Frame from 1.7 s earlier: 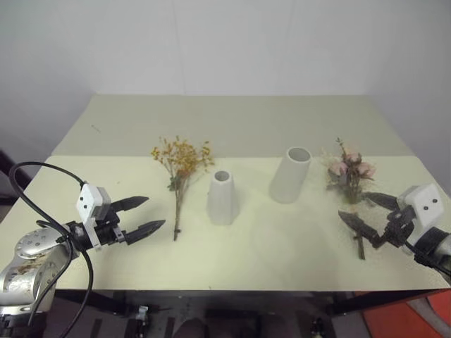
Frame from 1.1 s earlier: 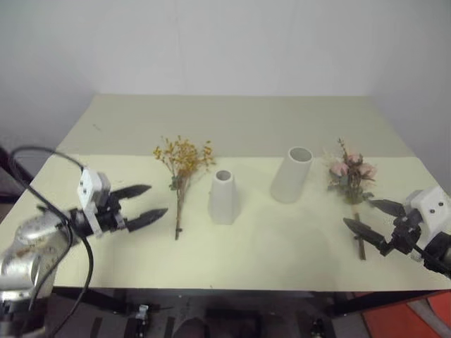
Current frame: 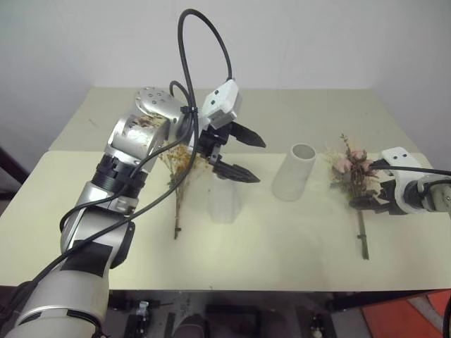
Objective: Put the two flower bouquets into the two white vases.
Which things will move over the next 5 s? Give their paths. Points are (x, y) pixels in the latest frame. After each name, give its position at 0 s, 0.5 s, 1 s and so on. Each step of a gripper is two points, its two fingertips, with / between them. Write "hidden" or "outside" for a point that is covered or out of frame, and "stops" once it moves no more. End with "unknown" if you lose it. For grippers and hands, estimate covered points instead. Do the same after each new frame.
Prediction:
pink and white flower bouquet: (354, 186) (352, 188) (360, 164) (384, 101) (388, 50) (367, 42) (345, 58) (337, 75) (327, 89) (311, 97) (311, 97)
left gripper: (266, 146)/(260, 181) (265, 145)/(260, 180) (260, 142)/(259, 176) (251, 137)/(257, 166) (246, 136)/(253, 164) (242, 137)/(250, 164) (238, 137)/(247, 164) (236, 136)/(245, 164) (235, 136)/(245, 163) (231, 132)/(242, 158) (202, 135)/(211, 152)
right gripper: (367, 195)/(350, 203) (362, 198)/(353, 205) (363, 183)/(359, 191) (373, 142)/(369, 153) (366, 87)/(361, 92) (342, 80)/(337, 80) (319, 101)/(314, 102) (313, 119)/(298, 121) (314, 132)/(285, 140) (311, 143)/(285, 161) (309, 153)/(288, 177)

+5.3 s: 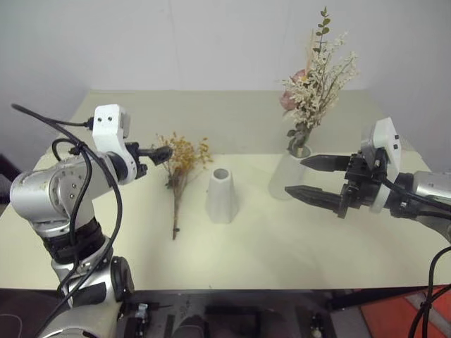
yellow flower bouquet: (180, 175) (185, 174) (185, 174) (185, 174) (190, 168) (162, 89) (152, 54) (175, 37) (204, 39) (219, 56) (223, 70)
pink and white flower bouquet: (314, 98) (323, 99) (322, 98) stops
left gripper: (171, 149)/(171, 155) (180, 184)/(183, 190) (188, 185)/(191, 190) (193, 185)/(196, 190) (193, 185)/(196, 188) (172, 121)/(175, 124) (172, 82)/(175, 84) (193, 62)/(196, 64) (219, 65)/(222, 67) (233, 89)/(235, 92) (234, 106)/(237, 108)
right gripper: (300, 163)/(285, 188) (292, 164)/(278, 190) (294, 165)/(280, 190) (297, 166)/(282, 191) (298, 167)/(282, 191) (297, 166)/(281, 192) (295, 164)/(279, 192) (296, 170)/(280, 197) (297, 175)/(281, 201) stops

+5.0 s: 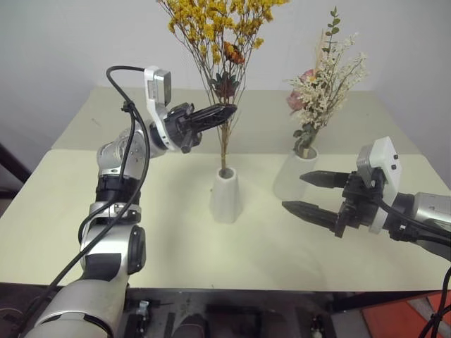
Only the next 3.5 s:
yellow flower bouquet: (223, 70) (224, 88) (226, 96) (224, 110) (226, 126) (228, 135) (229, 135) (225, 137)
left gripper: (234, 106)/(237, 108) (233, 130)/(236, 133) (235, 133)/(238, 141) (228, 135)/(232, 151) (221, 141)/(224, 163) (198, 147)/(201, 174) (146, 152)/(150, 185) (137, 174)/(141, 206)
right gripper: (299, 177)/(282, 203) (301, 178)/(283, 203) (303, 176)/(284, 201) (303, 176)/(284, 201) (302, 178)/(283, 202) (307, 178)/(288, 203) (347, 177)/(326, 203) (407, 186)/(385, 211)

